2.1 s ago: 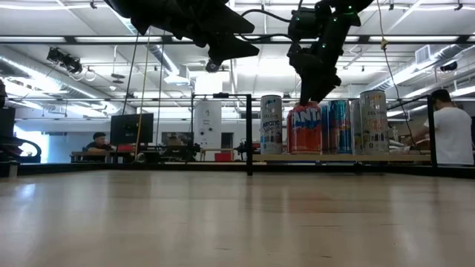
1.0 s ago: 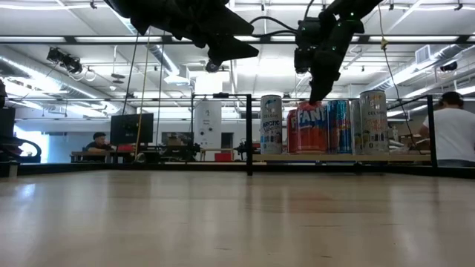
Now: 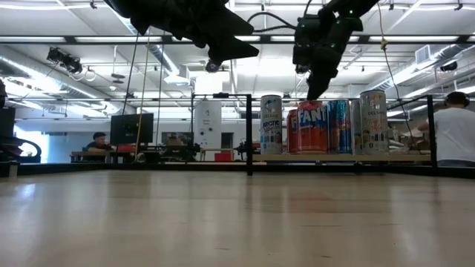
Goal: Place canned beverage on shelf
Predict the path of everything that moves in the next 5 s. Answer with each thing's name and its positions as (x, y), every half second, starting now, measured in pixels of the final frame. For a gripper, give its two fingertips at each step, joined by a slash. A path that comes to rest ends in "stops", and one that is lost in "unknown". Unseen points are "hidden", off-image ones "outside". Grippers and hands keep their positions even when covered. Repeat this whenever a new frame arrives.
robot's left gripper: (258, 53)/(252, 33) (253, 64)/(251, 45) (228, 48)/(226, 20) (168, 34)/outside (103, 19)/outside outside outside outside outside outside outside
robot's right gripper: (309, 98)/(307, 106) (299, 57)/(297, 72) (321, 25)/(312, 47) (339, 1)/(330, 28) outside/(336, 26) (348, 18)/(339, 42) (348, 14)/(336, 38) (350, 12)/(337, 37) (350, 10)/(337, 36) outside/(339, 29) outside/(341, 26)

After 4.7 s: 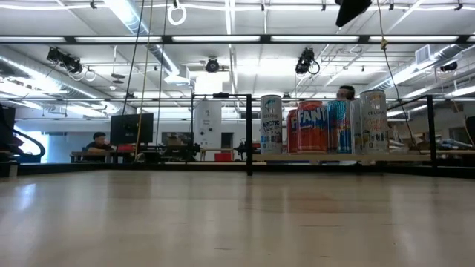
white Celsius Arctic Vibe can: hidden hidden hidden (35, 100) (105, 111) (163, 114) (202, 117) (202, 126) (189, 126) stops
robot's left gripper: outside outside outside (5, 47)/(1, 34) (118, 75)/(107, 60) (190, 85)/(171, 78) (207, 84)/(180, 83) (209, 91)/(178, 92) (198, 92)/(167, 91) (198, 92)/(169, 90) (198, 95)/(161, 91)
robot's right gripper: outside/(340, 27) outside/(340, 26) outside/(340, 25) (350, 1)/(336, 28) (347, 5)/(334, 29) (340, 12)/(331, 31) (334, 21)/(328, 37) (333, 20)/(327, 39) (329, 17)/(324, 37) stops

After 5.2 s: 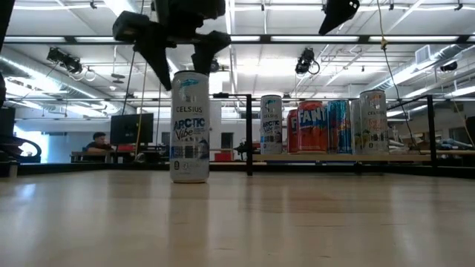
white Celsius Arctic Vibe can: (190, 127) (194, 127) (194, 127) (194, 127) (194, 127) (194, 127) (194, 127) (194, 127) (194, 127) (203, 107) (244, 52)
robot's left gripper: (202, 91)/(167, 91) (193, 49)/(163, 41) (171, 29)/(140, 8) (165, 16)/outside (162, 10)/outside (163, 13)/outside stops
robot's right gripper: (327, 15)/(322, 35) (319, 10)/(313, 30) (293, 48)/(283, 58) (231, 60)/(229, 71) (199, 68)/(204, 79) (193, 65)/(197, 79) (191, 62)/(196, 77) (188, 73)/(194, 86) (188, 89)/(193, 99) (197, 88)/(201, 93) (242, 13)/(246, 23)

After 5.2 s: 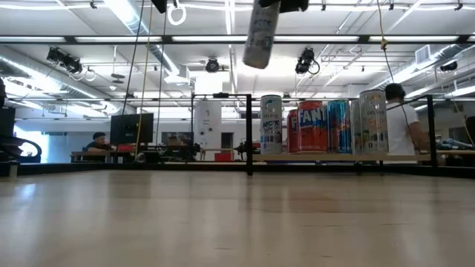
white Celsius Arctic Vibe can: (263, 27) (278, 69) (277, 94) (275, 119) stops
robot's left gripper: (163, 13)/outside (163, 13)/outside (163, 13)/outside (163, 13)/outside (163, 13)/outside (163, 13)/outside (163, 13)/outside (163, 13)/outside (146, 5)/outside (121, 23)/outside (124, 32)/(98, 5)
robot's right gripper: (261, 8)/(265, 17) (277, 48)/(278, 56) (275, 84)/(274, 90) (272, 100)/(272, 104) (272, 100)/(272, 105) (272, 99)/(272, 104) (271, 100)/(272, 104) (272, 76)/(273, 82) outside/(293, 19) outside outside/(333, 18)

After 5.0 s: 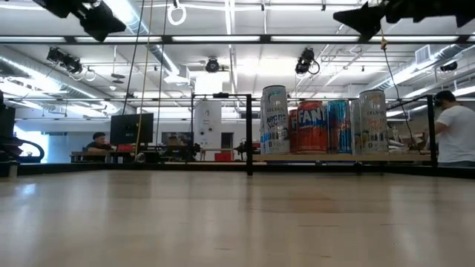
robot's left gripper: (124, 32)/(98, 5) (134, 28)/(110, 2) (137, 83)/(113, 65) (129, 114)/(103, 100) (128, 116)/(101, 104) (123, 124)/(98, 112) (124, 124)/(98, 112) (128, 98)/(102, 82) (129, 63)/(105, 42) (125, 48)/(101, 24) (126, 48)/(101, 25)
robot's right gripper: outside/(333, 18) (356, 21)/(336, 43) (361, 41)/(339, 61) (365, 57)/(343, 75) (364, 68)/(342, 84) (367, 79)/(344, 94) (367, 78)/(344, 93) (370, 46)/(347, 65) (377, 20)/(355, 43) outside/(365, 24) outside/(372, 14)

